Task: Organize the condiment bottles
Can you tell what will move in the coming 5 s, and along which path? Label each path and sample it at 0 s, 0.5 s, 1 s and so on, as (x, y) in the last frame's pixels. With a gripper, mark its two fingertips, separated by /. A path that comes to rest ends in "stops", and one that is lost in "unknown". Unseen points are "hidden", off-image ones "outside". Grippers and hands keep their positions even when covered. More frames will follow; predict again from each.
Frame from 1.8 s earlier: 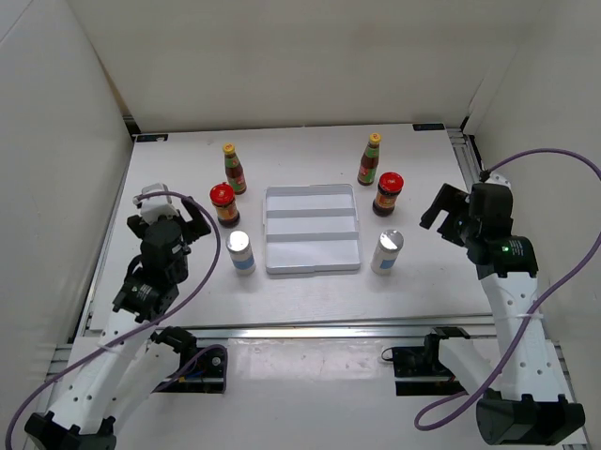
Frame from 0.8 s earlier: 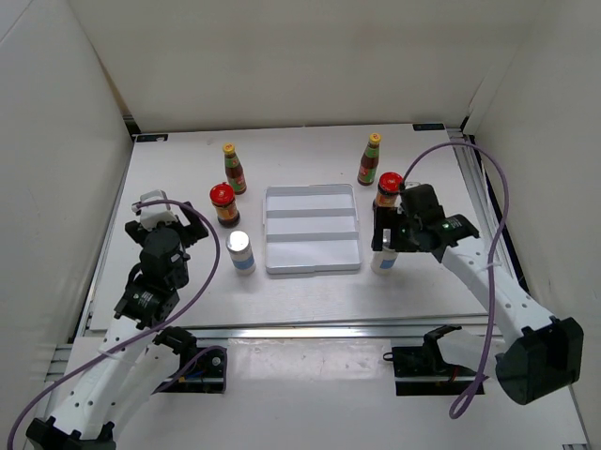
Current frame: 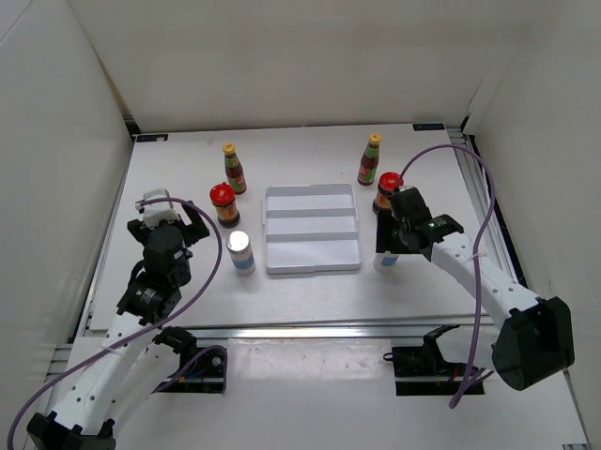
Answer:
white shaker with silver lid: (388, 249) (367, 234) (350, 235) (344, 238) stops
white shaker with silver lid: (240, 253) (240, 253) (240, 253) (240, 253) (240, 253) (240, 253) (241, 255) (246, 236) (266, 235) (277, 241) (278, 241)
robot's left gripper: (158, 222)/(193, 210) (160, 222)/(194, 212) (160, 223)/(194, 212) (167, 221)/(202, 213) (215, 221)/(246, 223) (231, 235)/(260, 237) (231, 239)/(253, 239) (231, 224)/(254, 223) (264, 210)/(286, 212) (269, 225)/(291, 227) (265, 207)/(295, 212)
robot's right gripper: (379, 246)/(401, 247) (358, 219)/(381, 215) (340, 234)/(361, 230) (330, 235)/(361, 228) (344, 207)/(379, 200) (348, 215)/(383, 207) (350, 215)/(385, 208) (351, 217)/(387, 210) (358, 215)/(394, 209) (370, 214)/(406, 210) (392, 192)/(427, 195)

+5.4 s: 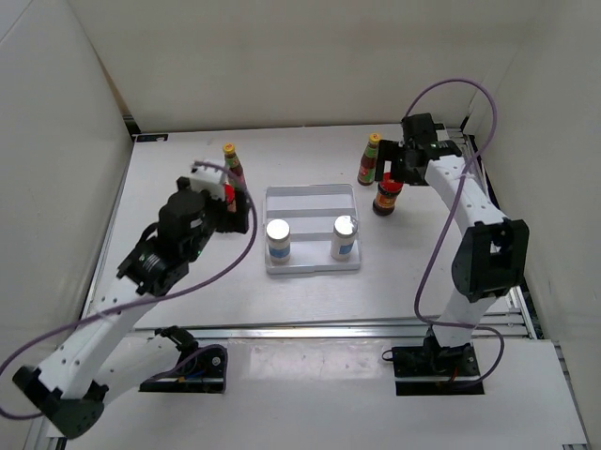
red-lidded sauce jar: (387, 194) (387, 194) (384, 188) (344, 178) (343, 208) stops
robot's left gripper: (213, 196)/(249, 203) (176, 224)/(213, 225) (178, 225)/(214, 225) (175, 225)/(212, 225) (174, 225)/(211, 224) (176, 226)/(212, 225) (194, 196)/(229, 194) (199, 191)/(229, 186) (207, 189)/(236, 185) (215, 200)/(238, 197) (221, 193)/(245, 191)
robot's right gripper: (378, 180)/(409, 183) (376, 192)/(399, 194) (376, 186)/(400, 186) (336, 180)/(359, 175) (335, 211)/(357, 206) (331, 208)/(360, 201) (341, 172)/(374, 165) (354, 181)/(388, 173) (355, 184)/(389, 177) (356, 187)/(390, 179) (358, 191)/(392, 182)

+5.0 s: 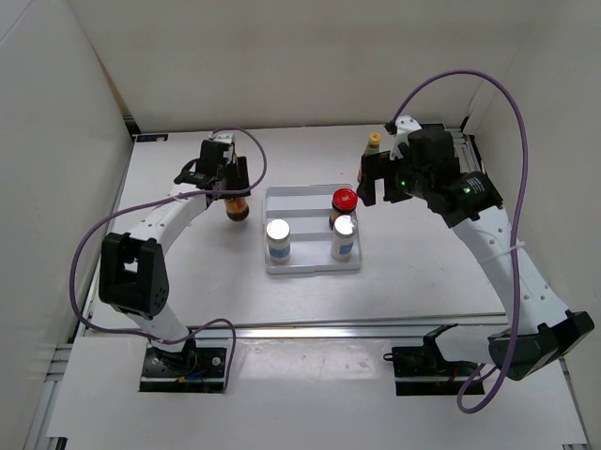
red-lidded sauce jar: (234, 199) (268, 187) (279, 197) (279, 205) (278, 212) stops
robot's left gripper: (224, 191)/(248, 189) (257, 178)/(280, 180) (271, 190)/(293, 194) (272, 194)/(294, 197) (264, 209)/(287, 213) (264, 206)/(287, 211) (263, 201)/(291, 207) (245, 151)/(279, 156) (185, 200)/(220, 201) (175, 206)/(211, 203) (175, 207)/(211, 204)
robot's right gripper: (358, 191)/(392, 183) (361, 197)/(395, 189) (362, 199)/(396, 191) (363, 201)/(397, 192) (363, 202)/(397, 194) (362, 203)/(396, 195) (363, 205)/(397, 197) (379, 162)/(413, 162) (364, 133)/(394, 133) (359, 154)/(380, 153) (360, 153)/(375, 151)

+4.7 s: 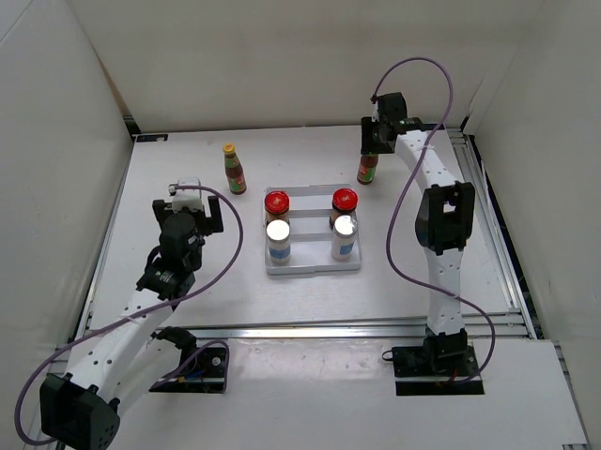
yellow-capped sauce bottle: (369, 160) (353, 163) (340, 170) (340, 182) stops
yellow-capped sauce bottle: (234, 170) (234, 170) (234, 170) (234, 170) (234, 170) (234, 170) (234, 170) (234, 170) (246, 156) (276, 170) (280, 182)
robot's left gripper: (176, 207)/(211, 205) (176, 206)/(212, 204) (176, 207)/(211, 204) (176, 207)/(211, 204) (190, 170)/(225, 169) (220, 170)/(250, 169) (217, 162)/(246, 160) (222, 163)/(239, 162) (233, 149)/(251, 149) (272, 159)/(288, 163) (273, 171)/(288, 175)
robot's right gripper: (363, 152)/(377, 152) (352, 154)/(366, 151) (331, 166)/(346, 161) (332, 179)/(346, 175) (328, 178)/(356, 171) (341, 137)/(375, 130) (347, 152)/(381, 142) (352, 157)/(386, 147) (361, 169)/(396, 158) (367, 186)/(402, 175) (369, 188)/(404, 177)

